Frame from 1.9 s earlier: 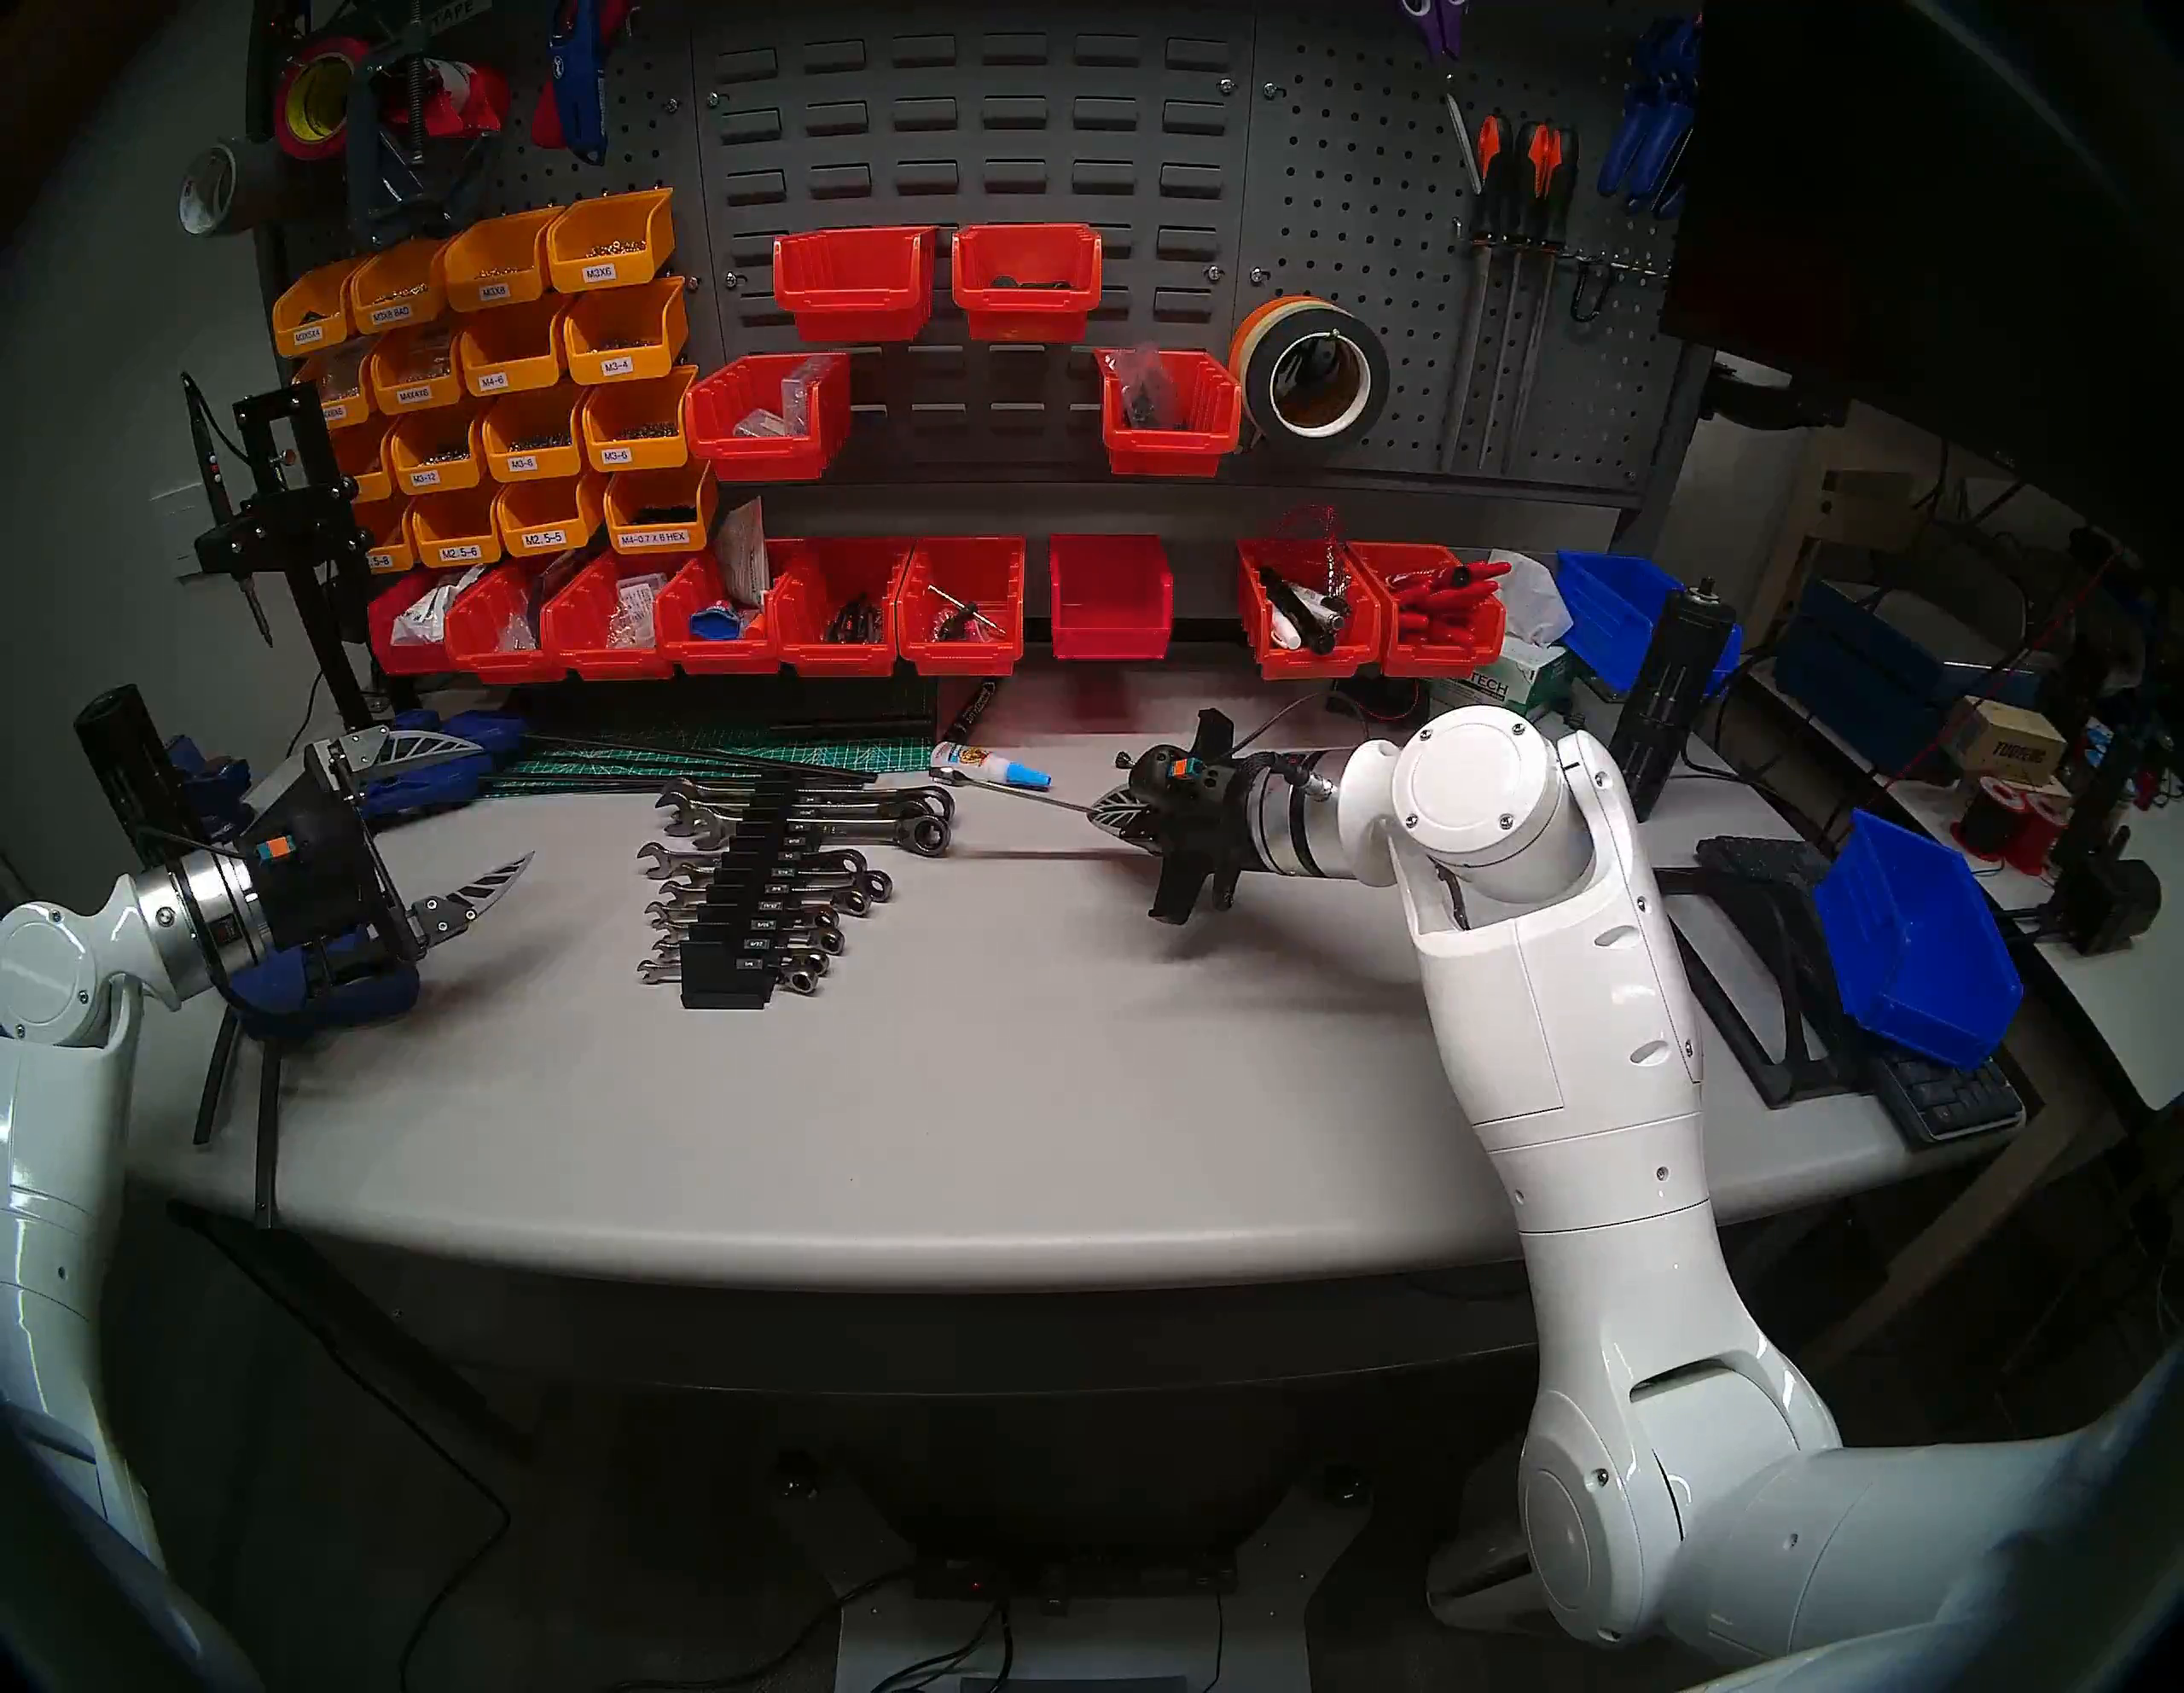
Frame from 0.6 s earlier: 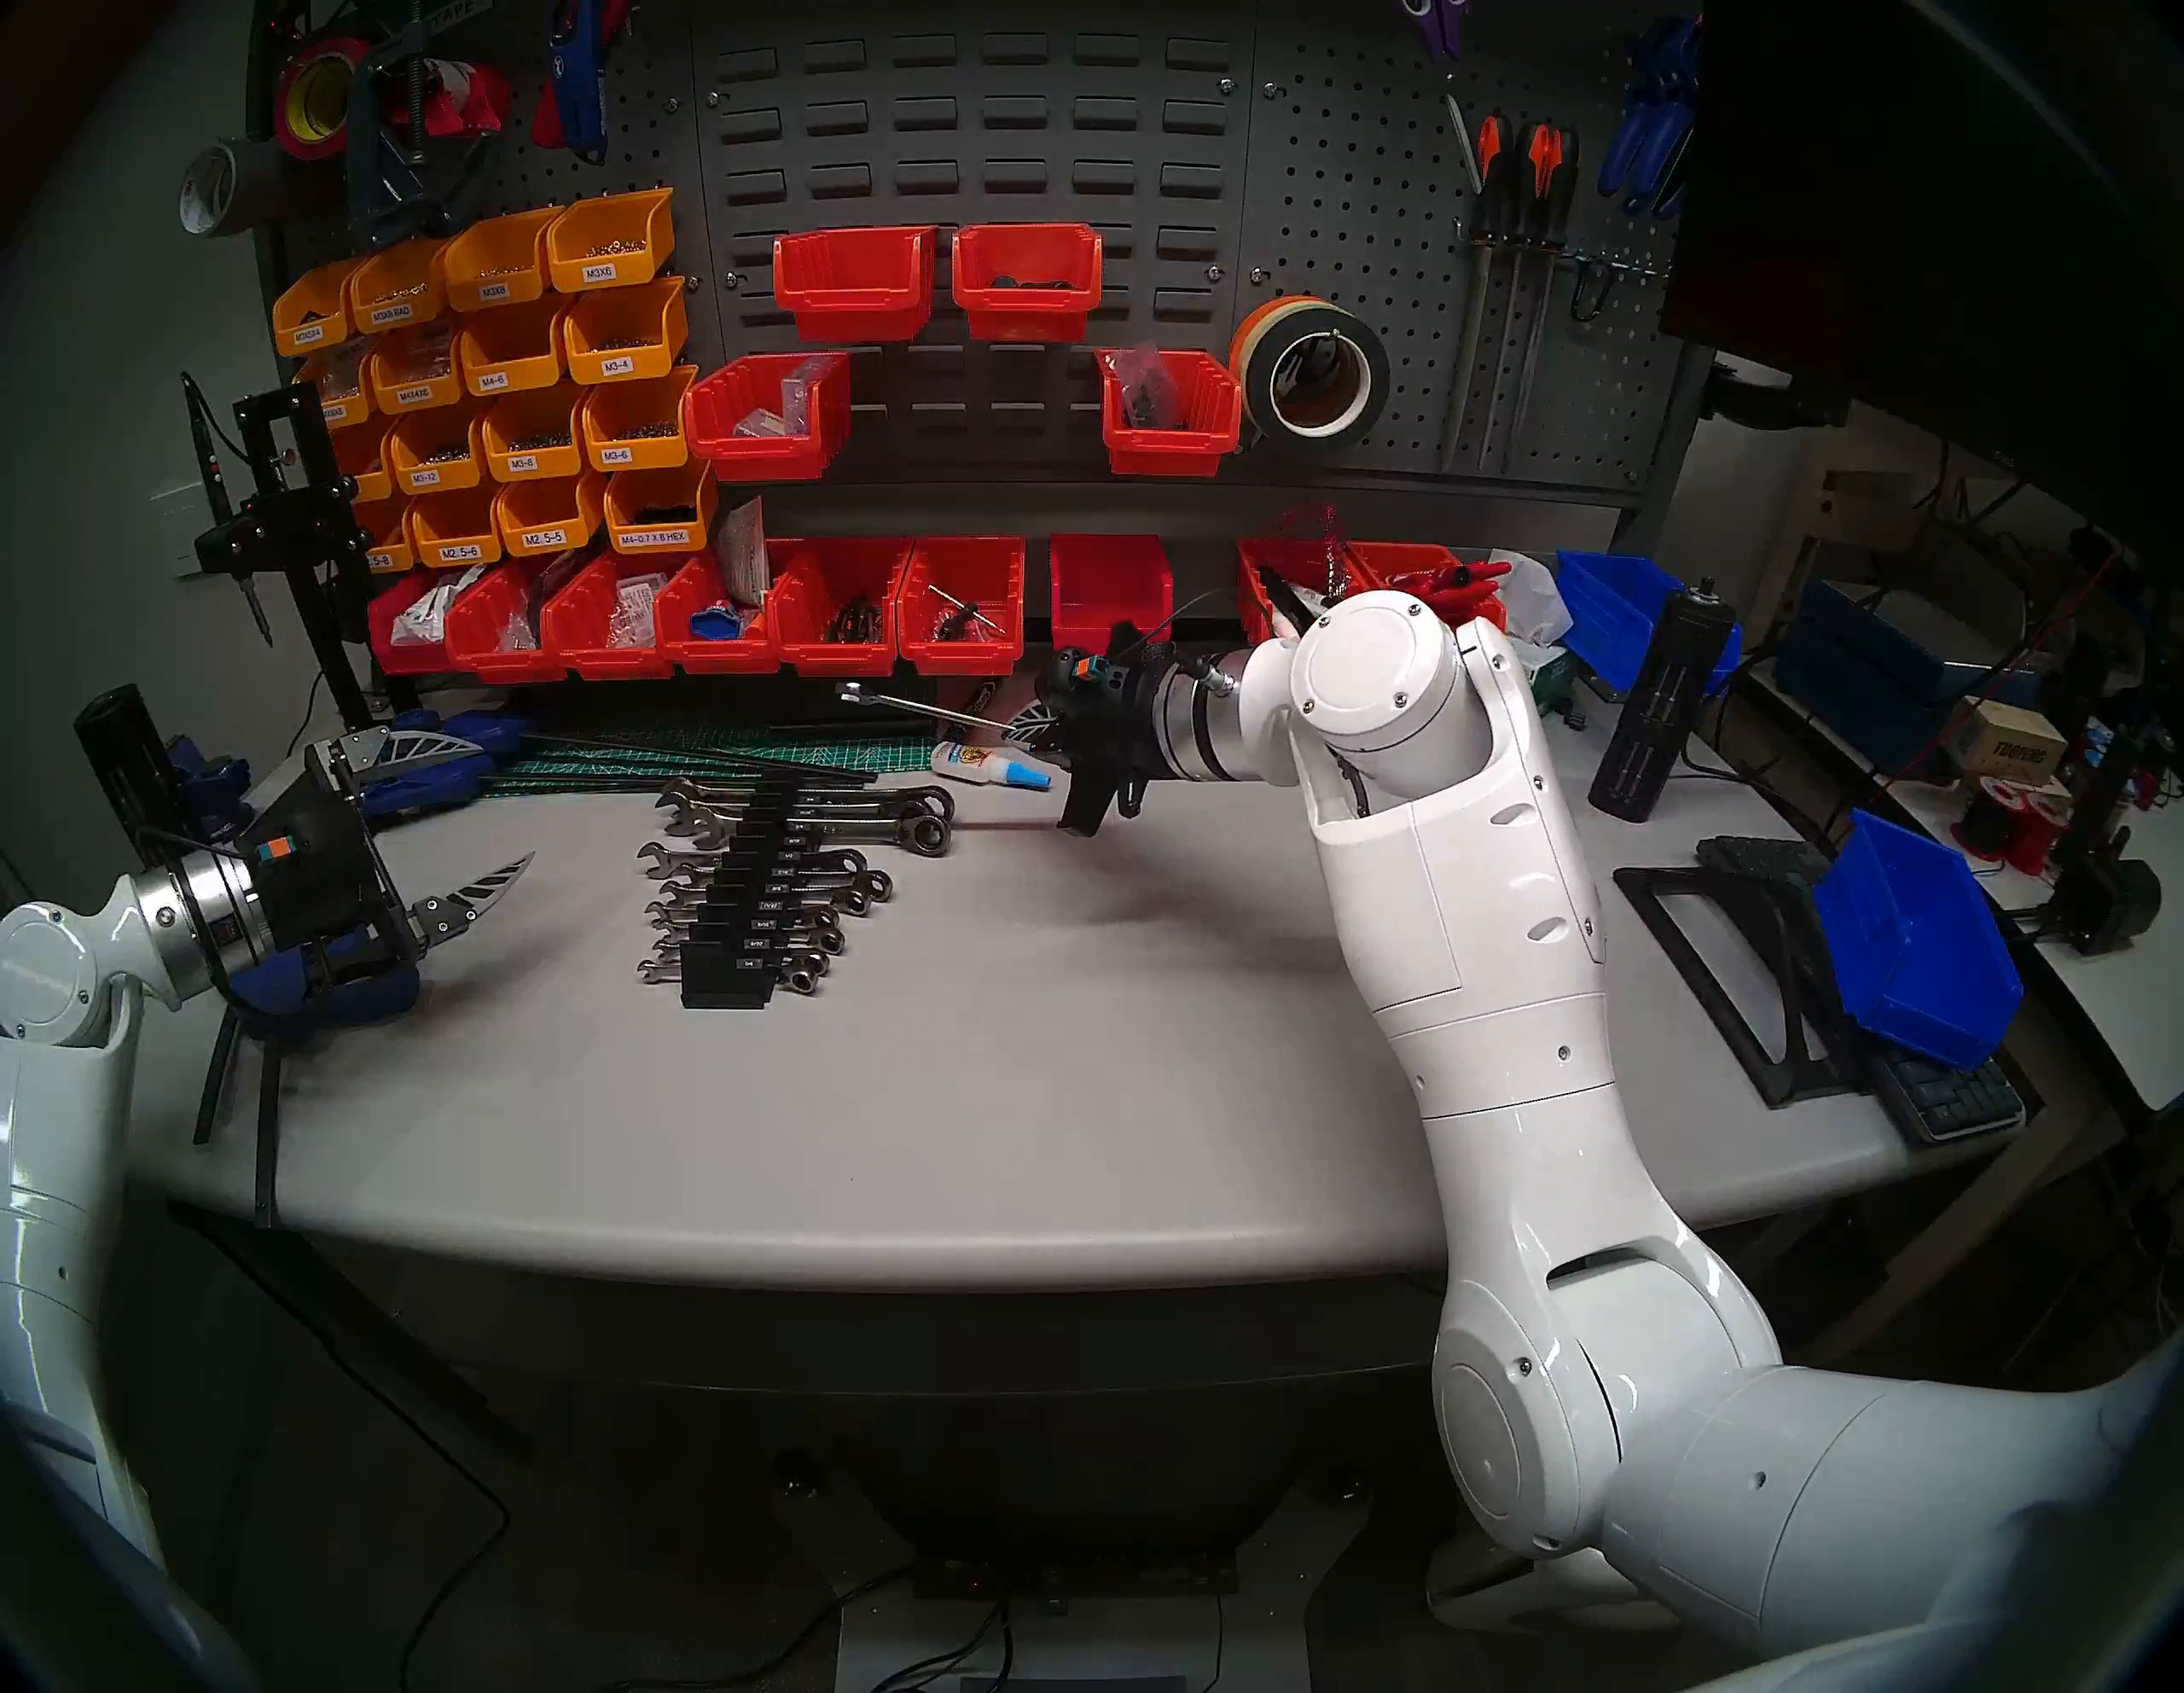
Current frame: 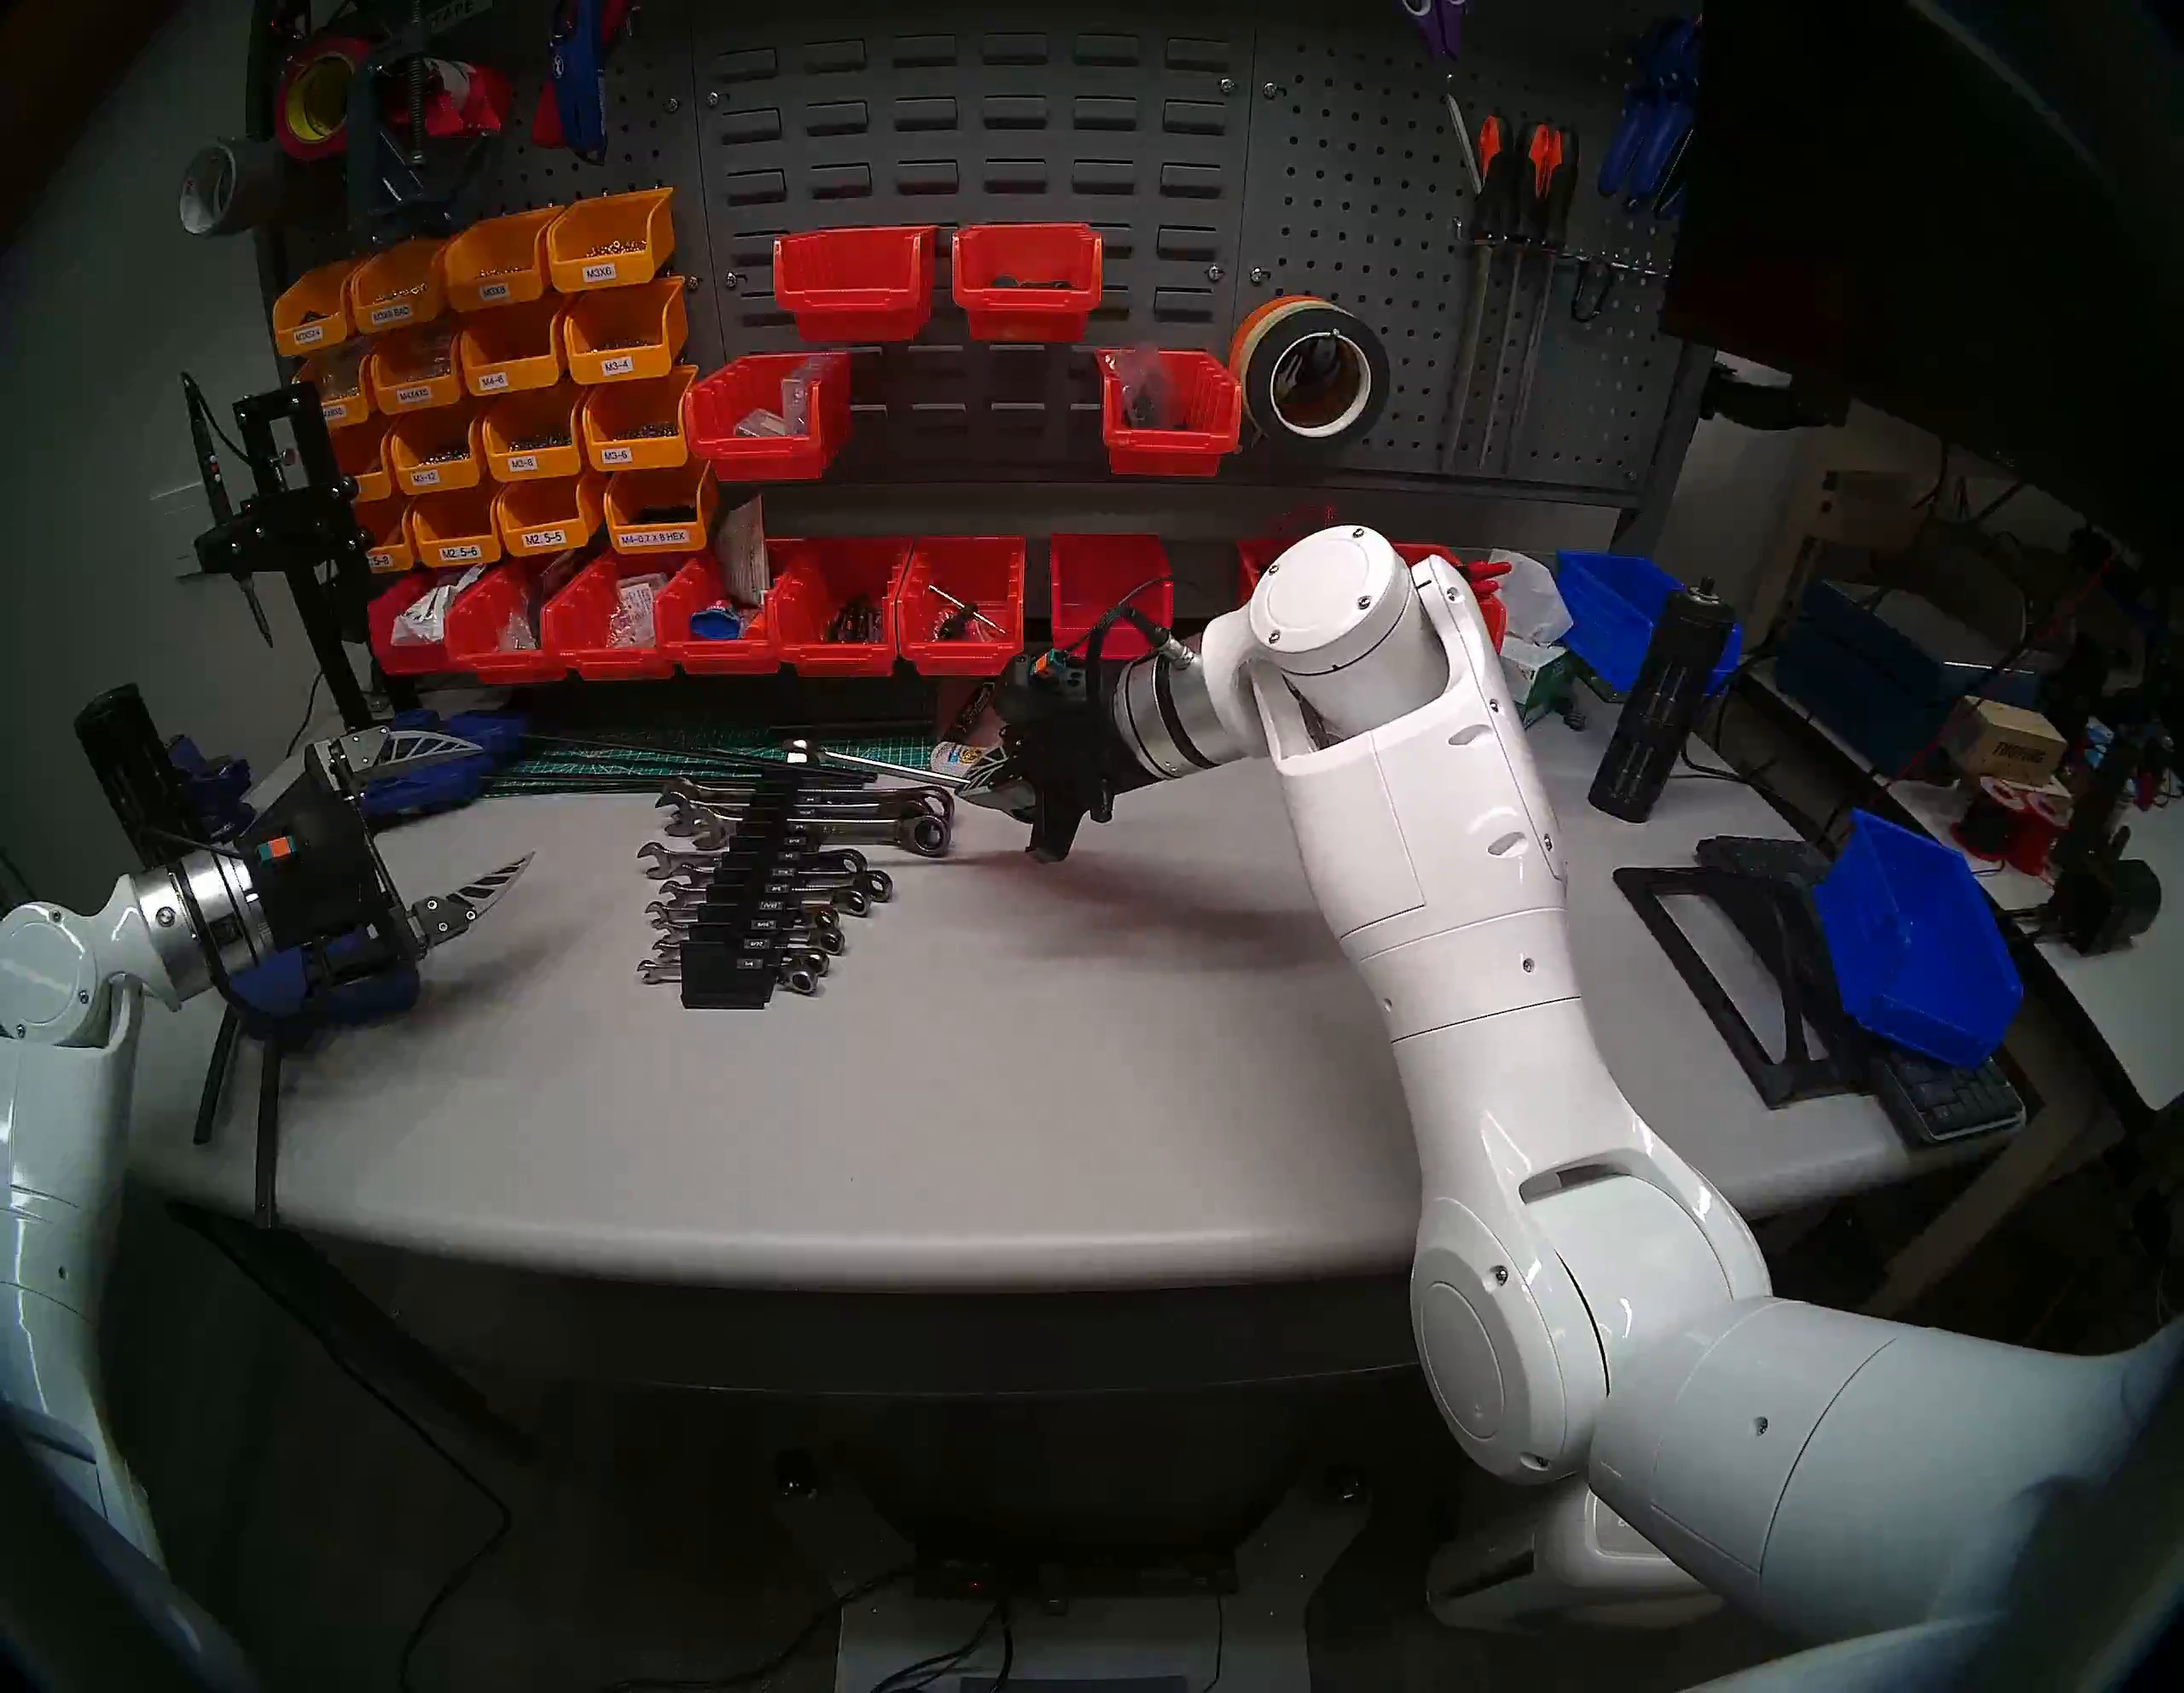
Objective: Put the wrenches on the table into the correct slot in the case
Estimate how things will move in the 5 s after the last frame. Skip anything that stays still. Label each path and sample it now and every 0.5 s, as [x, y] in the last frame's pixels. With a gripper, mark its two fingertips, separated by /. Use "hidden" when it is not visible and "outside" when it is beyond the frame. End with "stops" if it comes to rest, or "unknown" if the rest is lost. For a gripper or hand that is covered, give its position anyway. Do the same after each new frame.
silver combination wrench: [884, 768] [853, 754] [831, 781] [810, 784] [788, 789] [778, 810] [778, 833] [778, 857] [786, 841] [794, 826] [786, 813]
robot's right gripper: [1003, 780]/[1003, 782] [975, 763]/[974, 766] [947, 787]/[947, 789] [928, 780]/[928, 782] [904, 776]/[904, 778] [893, 807]/[893, 810] [897, 832]/[897, 834] [908, 843]/[908, 846] [917, 838]/[917, 841] [914, 826]/[914, 829] [905, 802]/[905, 805]

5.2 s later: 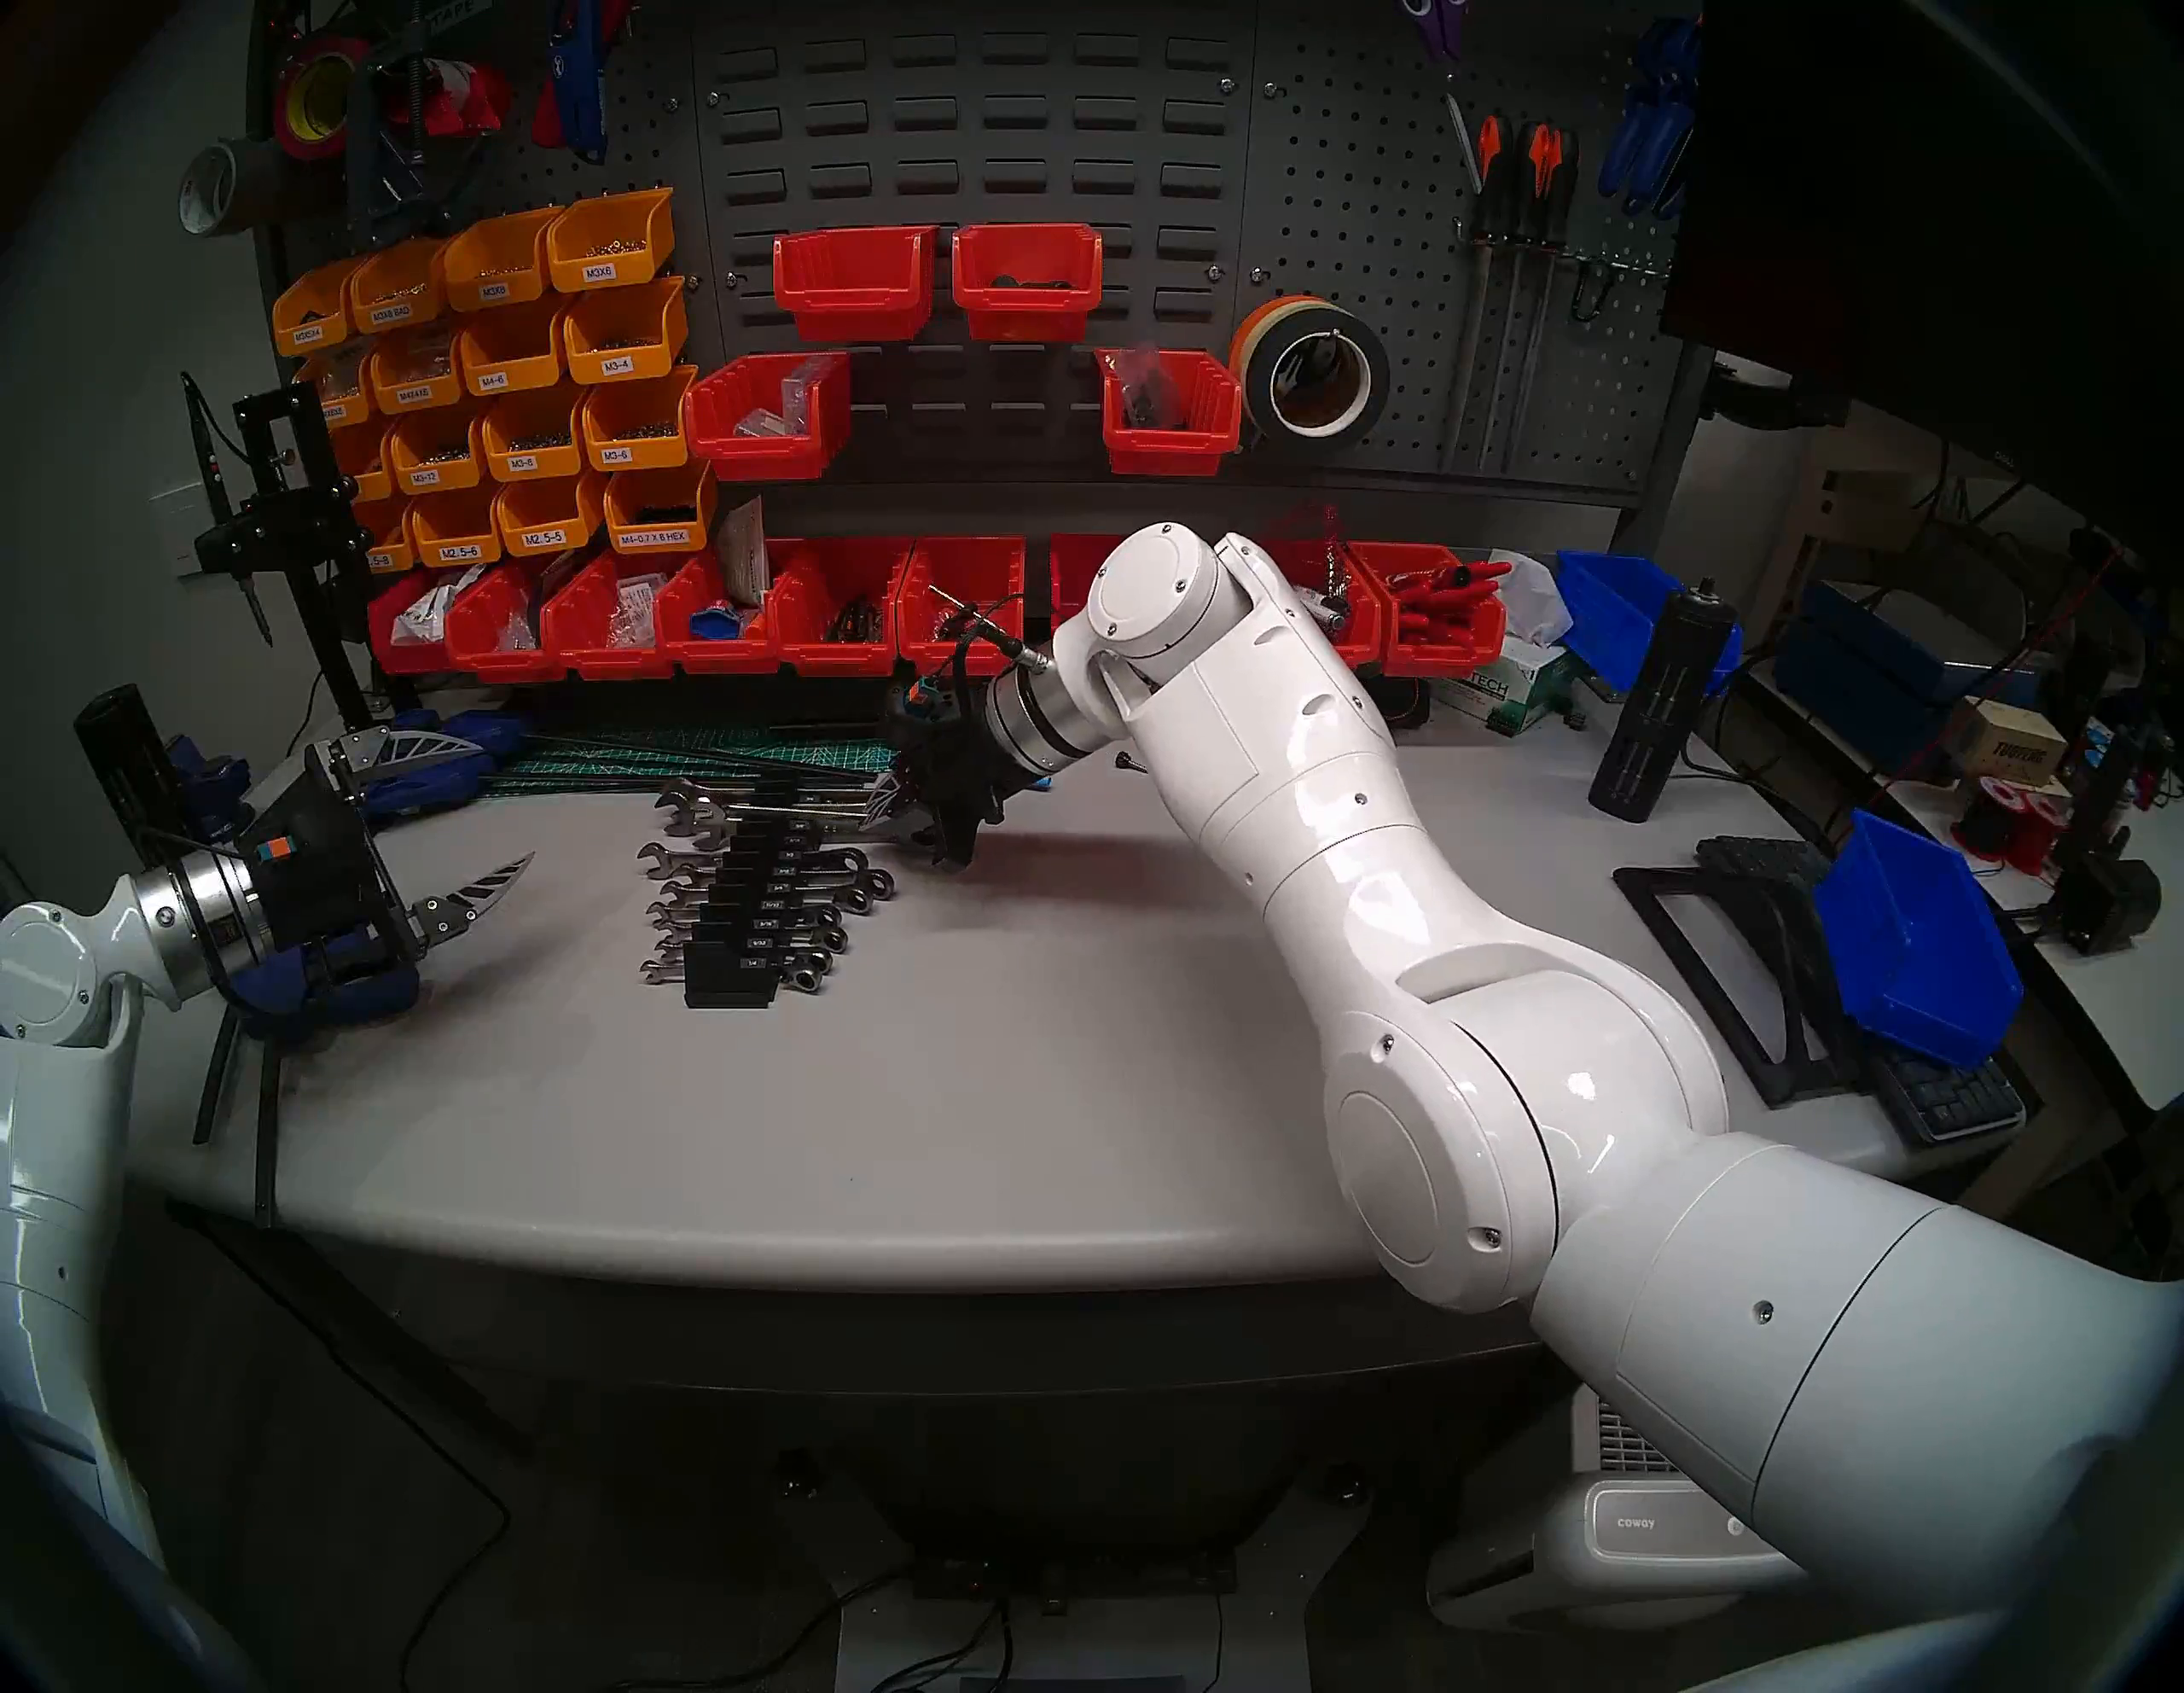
silver combination wrench: [781, 809] [764, 809] [750, 809] [749, 811] [756, 821] [758, 848] [756, 838] [747, 830] stops

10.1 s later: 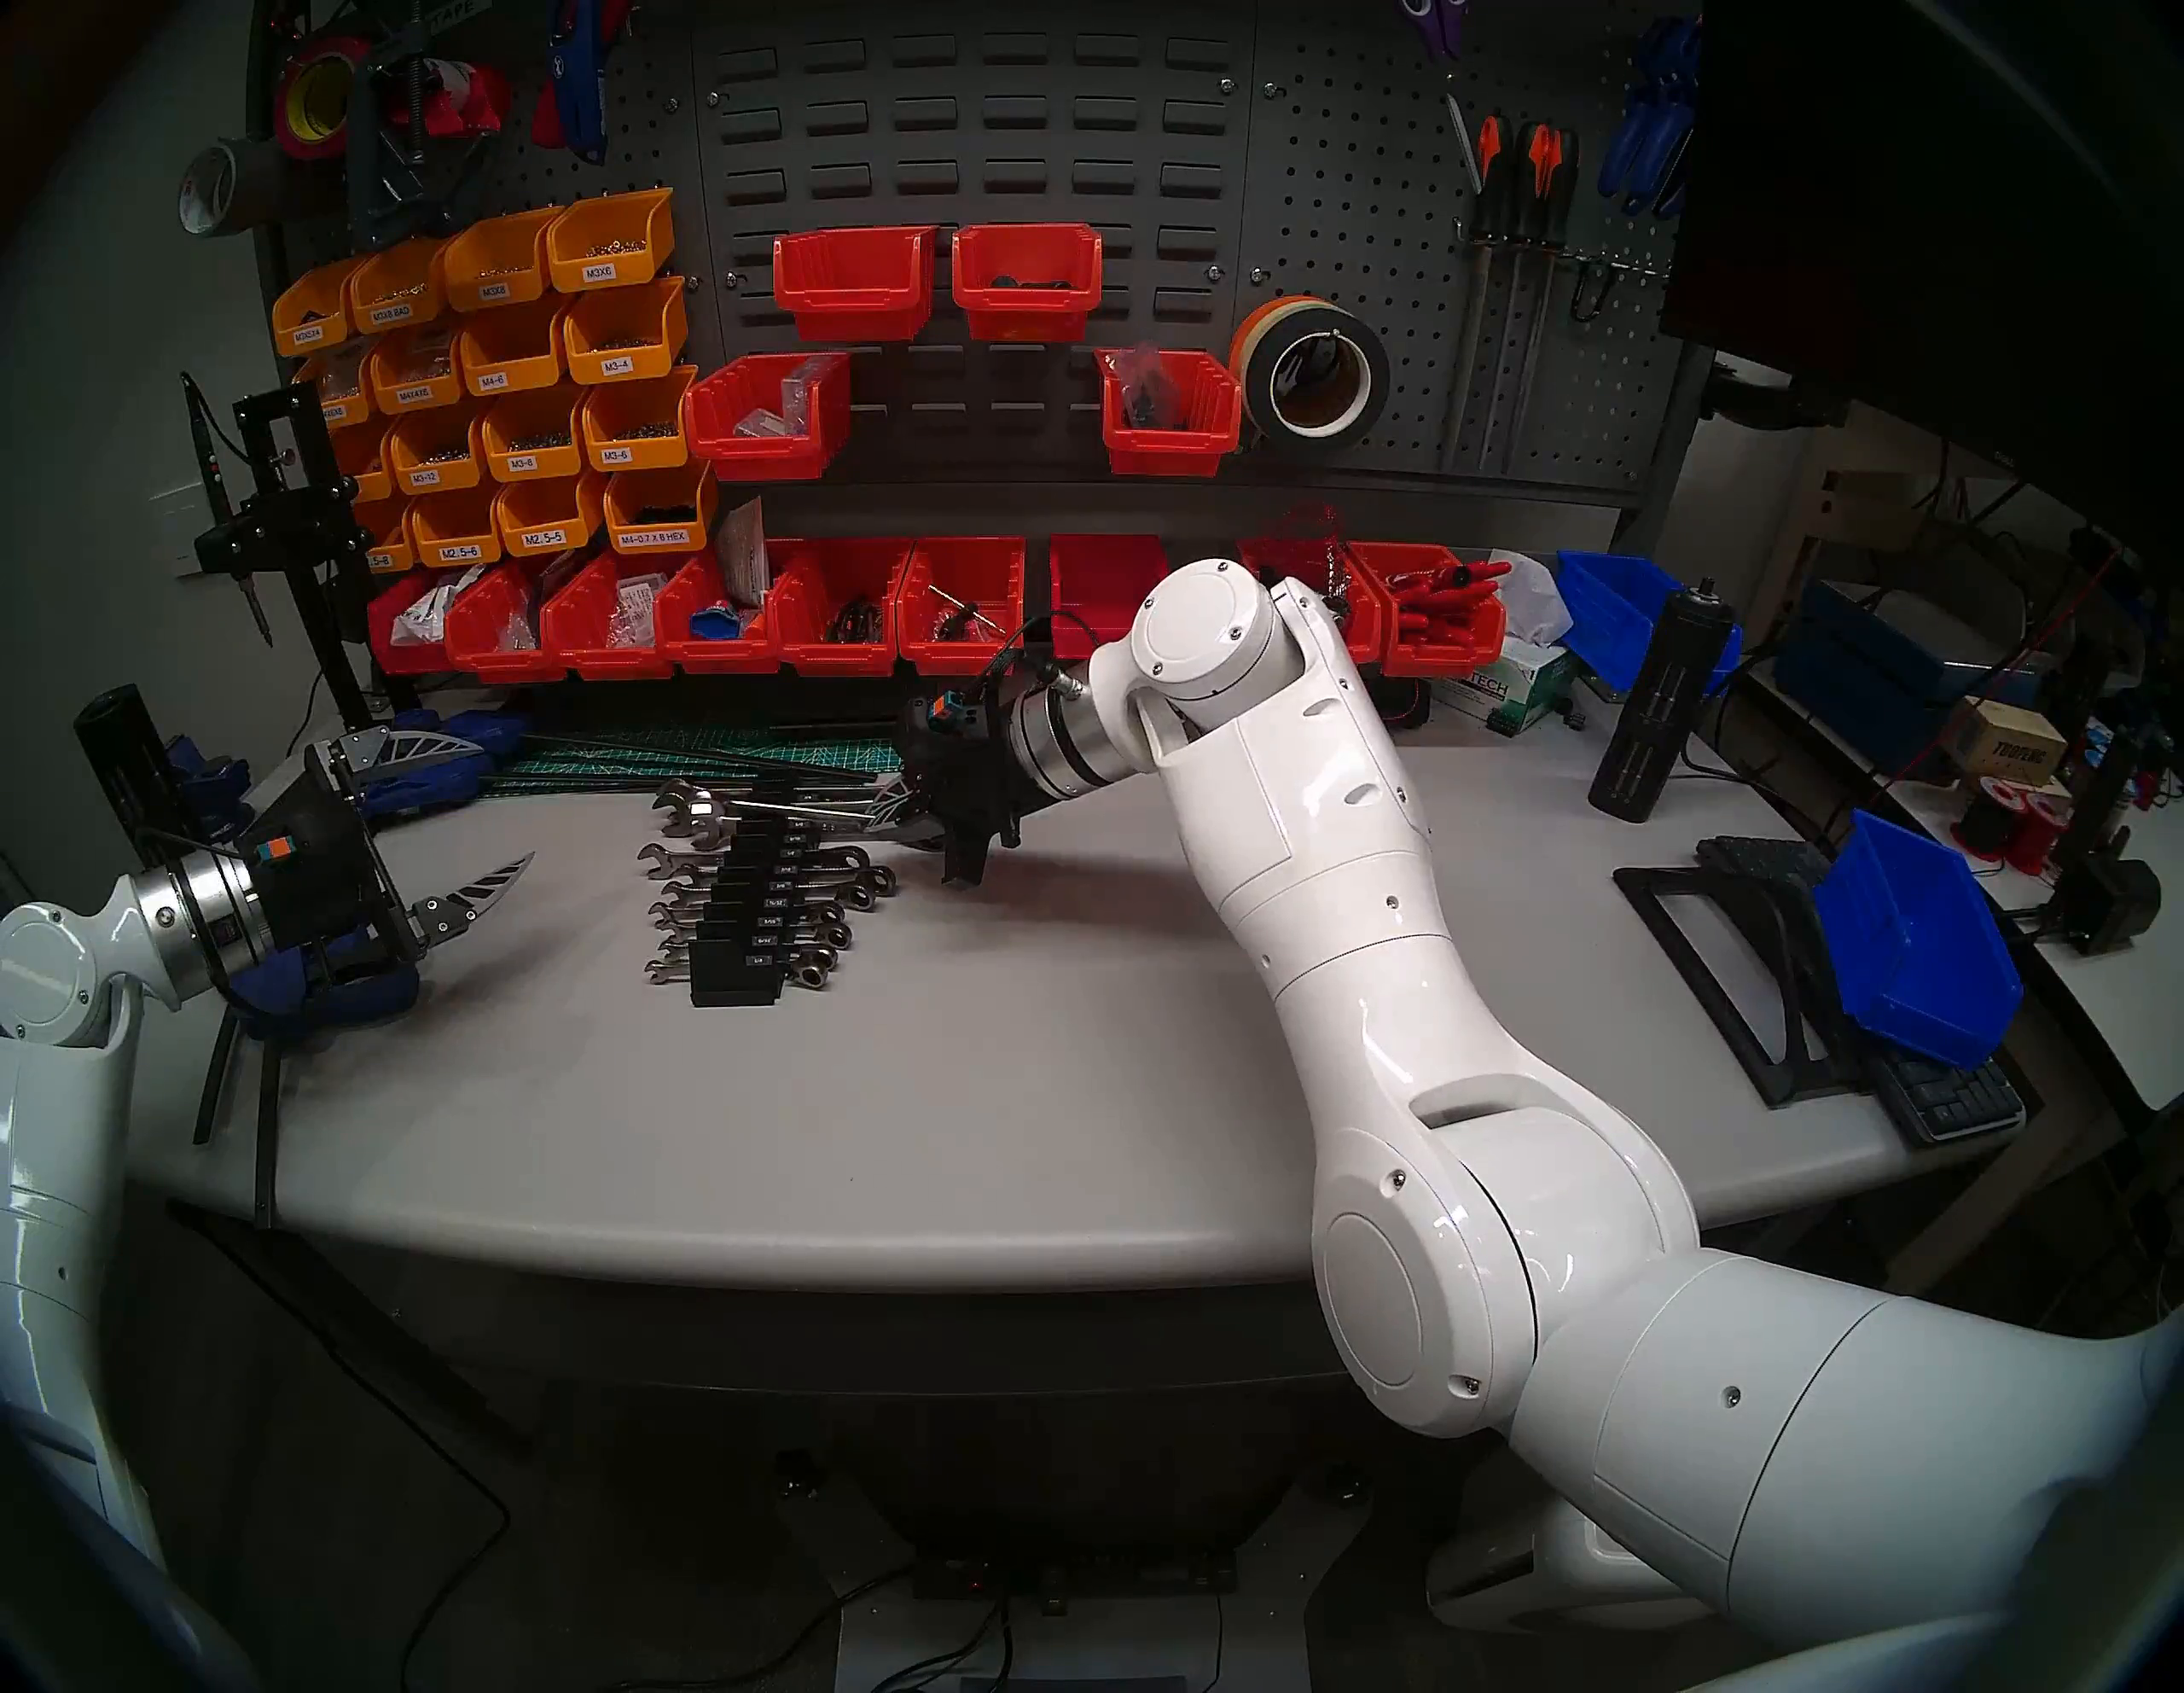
silver combination wrench: [785, 809] [785, 809] [776, 816] [764, 812] [760, 816] [735, 825] [705, 802] [676, 778] stops
robot's right gripper: [905, 814]/[904, 816] [904, 811]/[904, 813] [893, 822]/[893, 824] [887, 797]/[887, 800] [891, 794]/[892, 796] [837, 802]/[838, 805] [743, 767]/[743, 770] [761, 762]/[761, 765] [768, 738]/[768, 741] stops

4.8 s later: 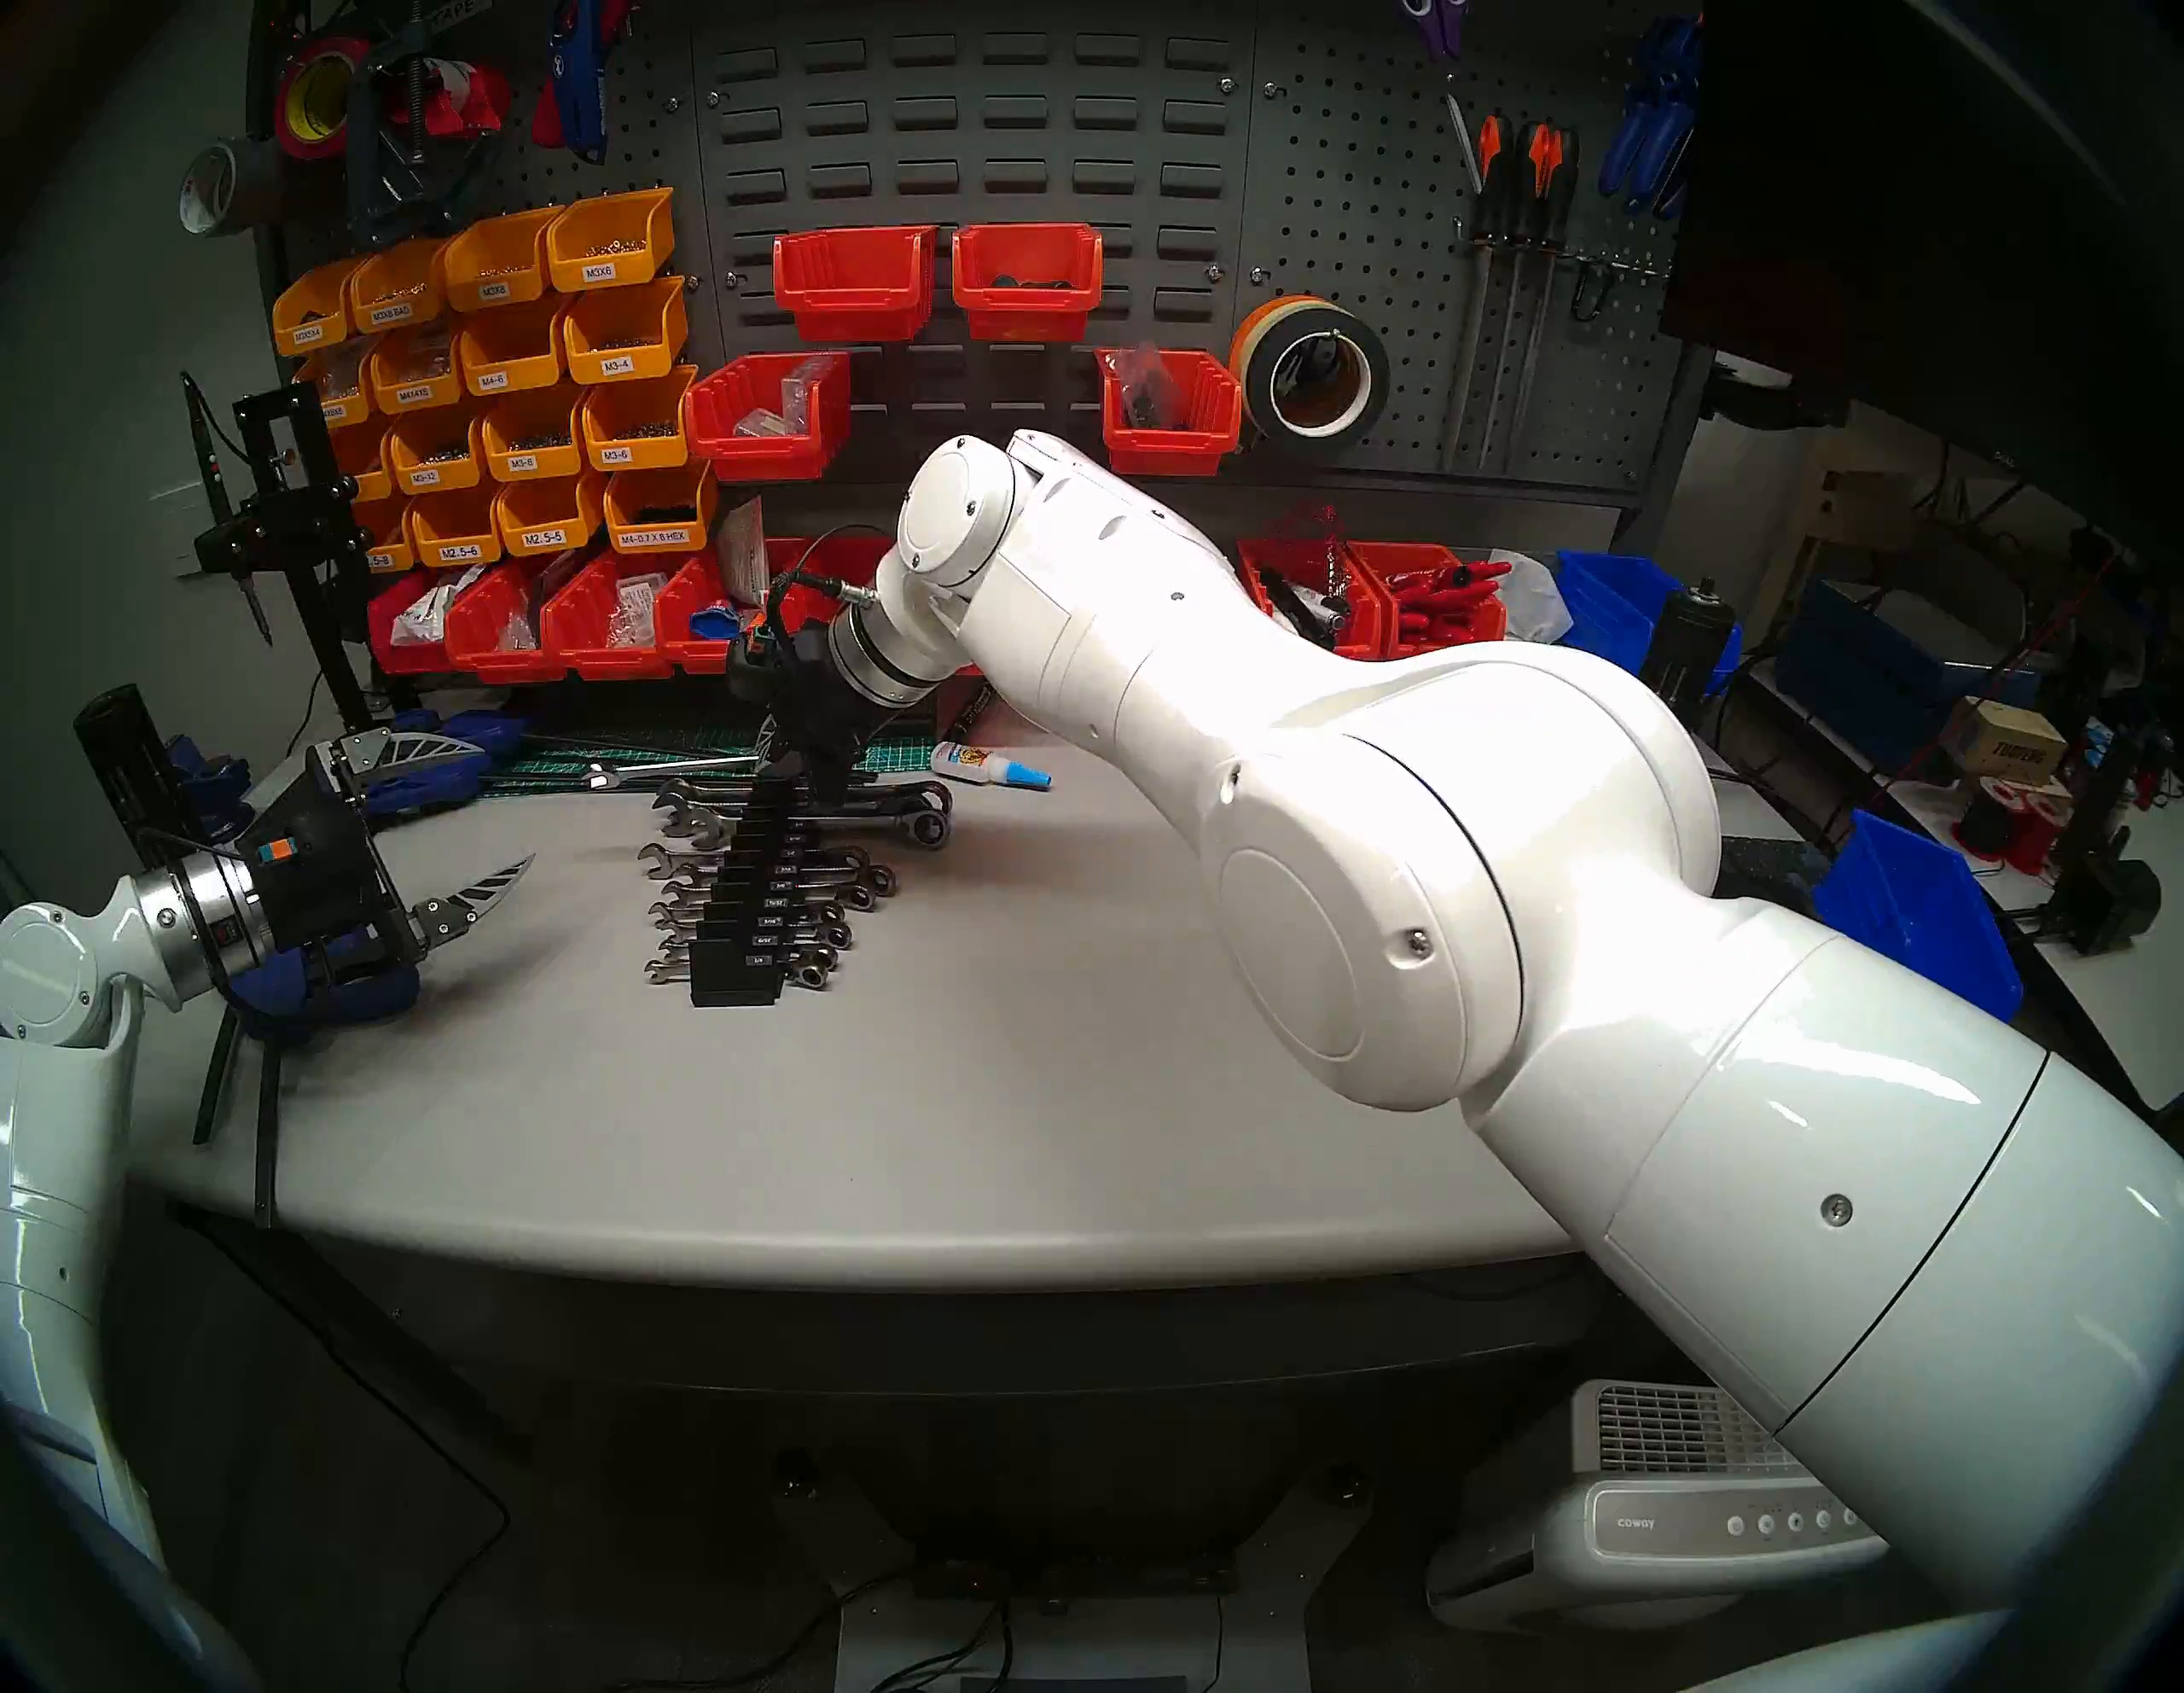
silver combination wrench: [676, 768] [669, 771] [686, 791] [706, 799] [720, 809] stops
robot's right gripper: [782, 747]/[782, 749] [778, 748]/[778, 751] [794, 769]/[794, 771] [815, 769]/[816, 771] [830, 782]/[830, 784] [832, 793]/[832, 795] [826, 801]/[826, 803] stops

